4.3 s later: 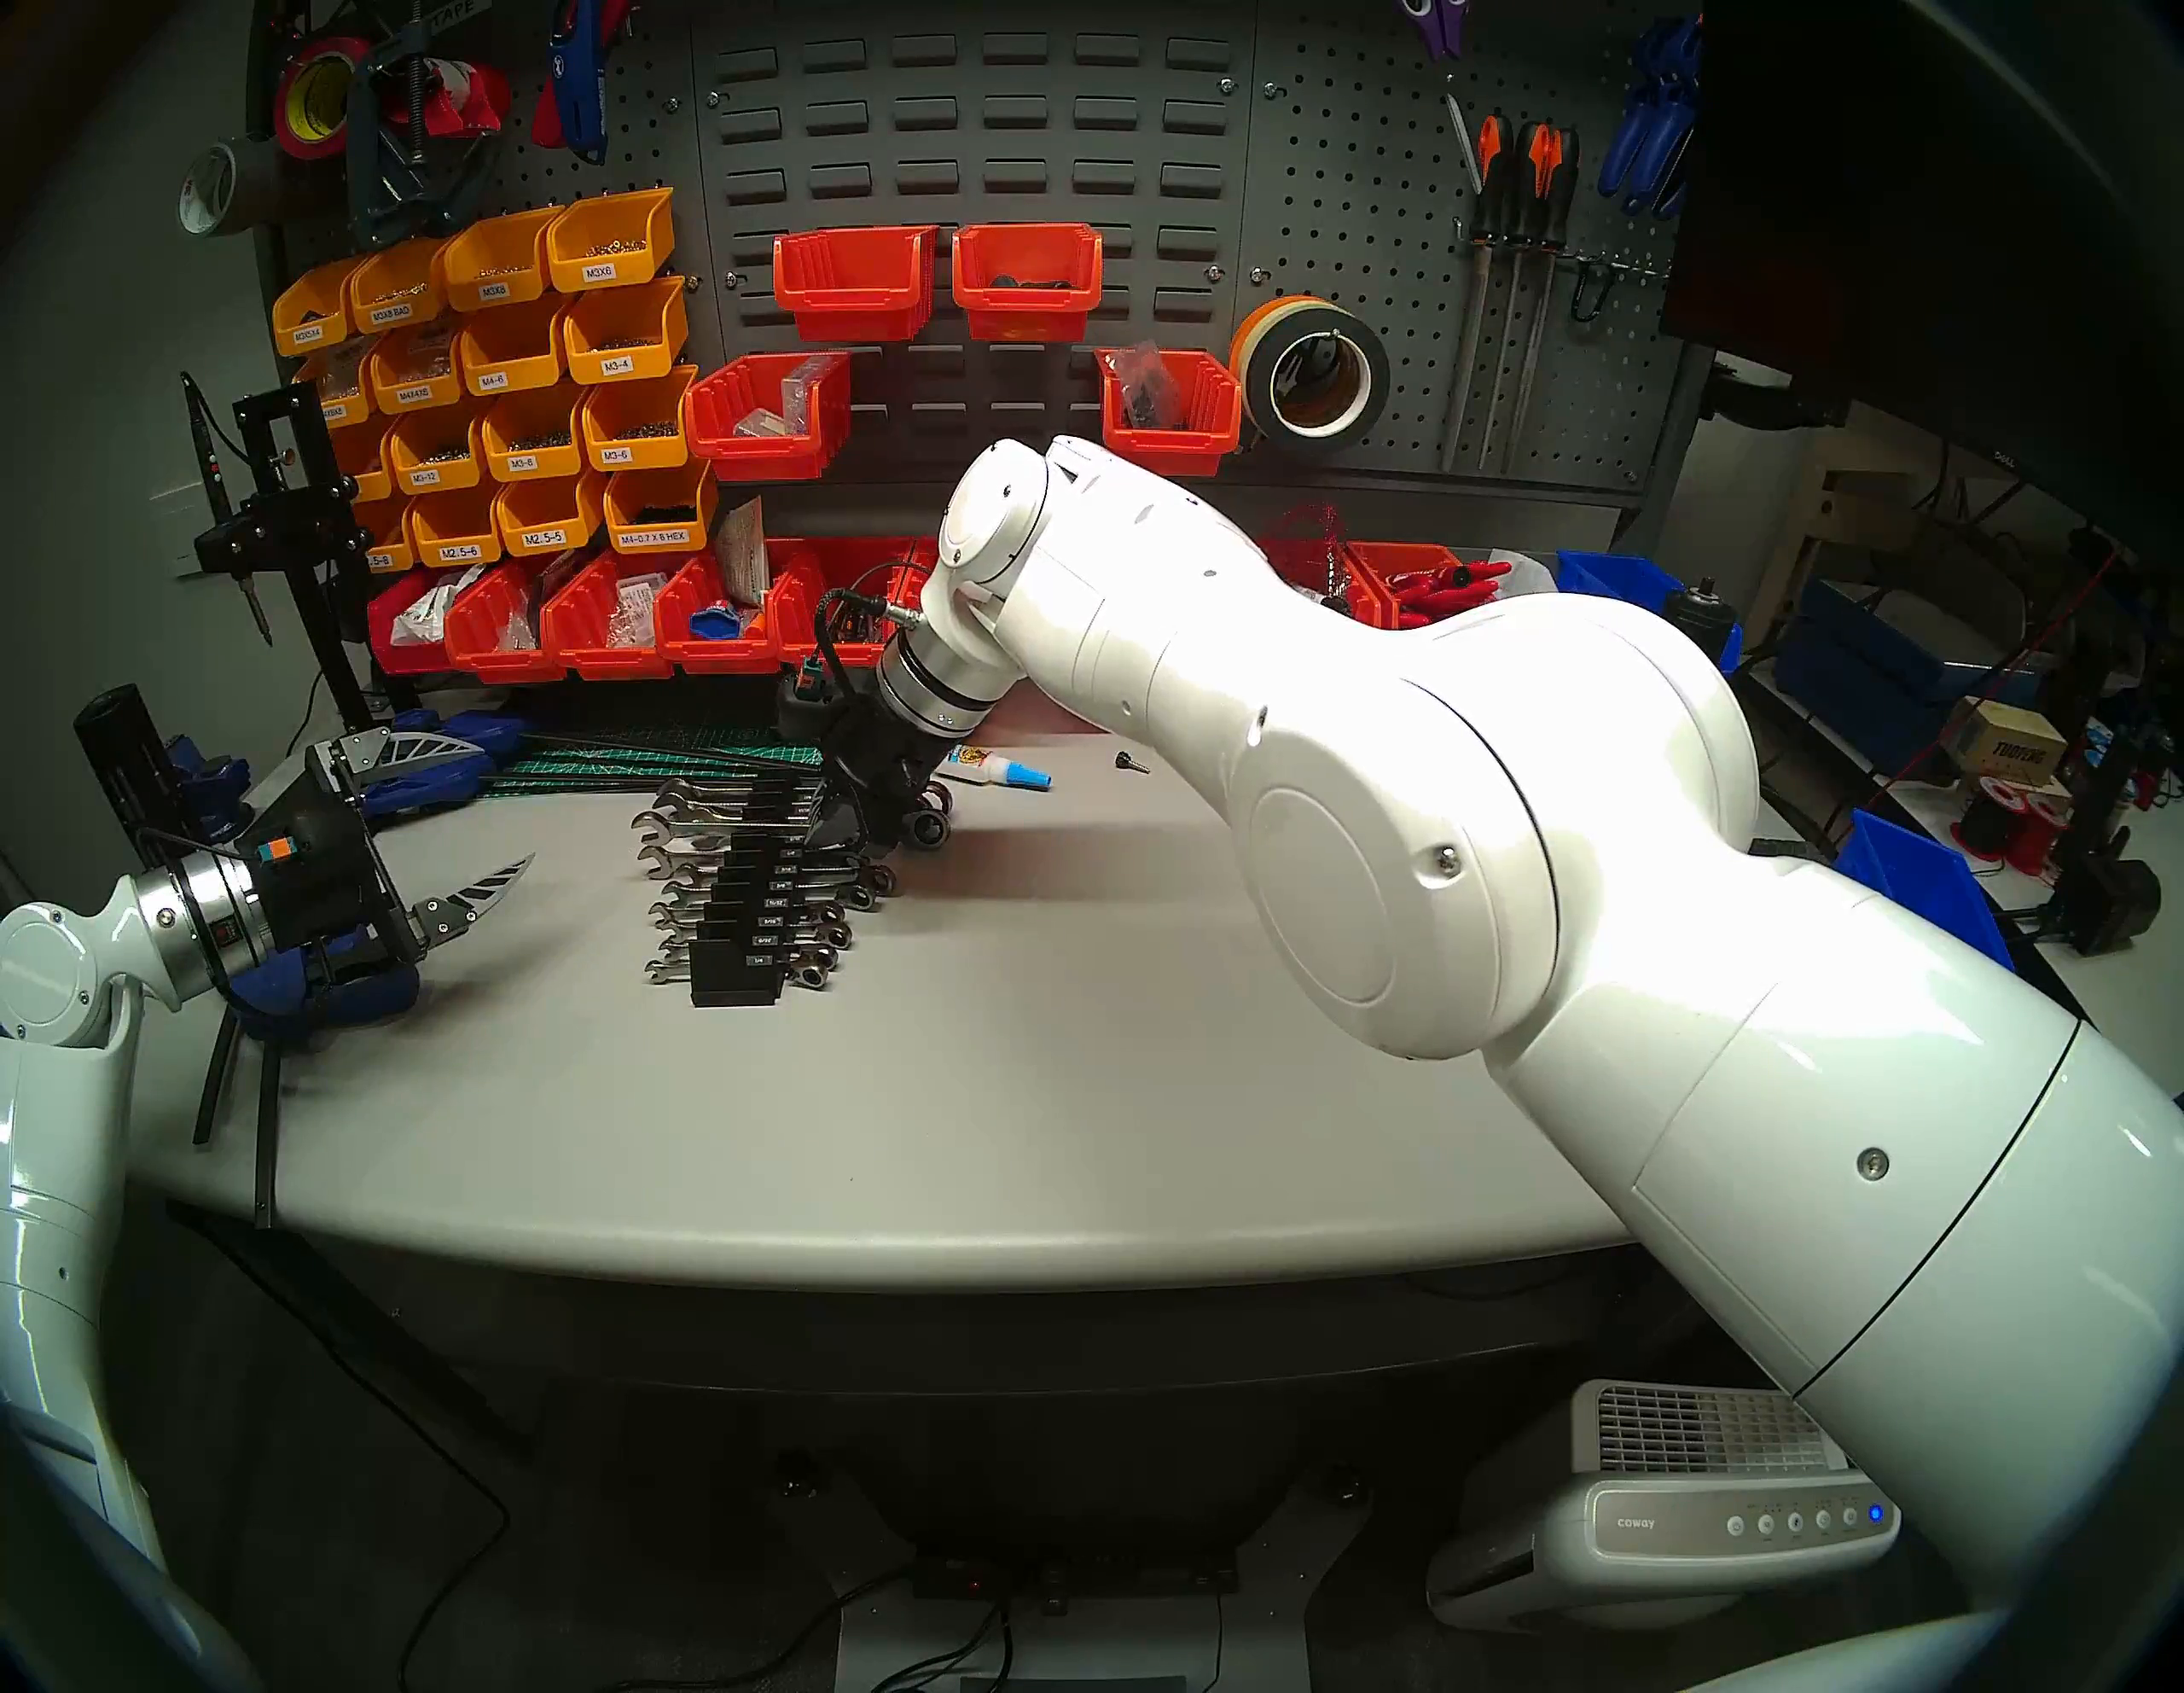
robot's right gripper: [836, 814]/[836, 816] [842, 813]/[842, 816] [835, 811]/[835, 813] [830, 806]/[830, 808] [825, 800]/[825, 802] stops

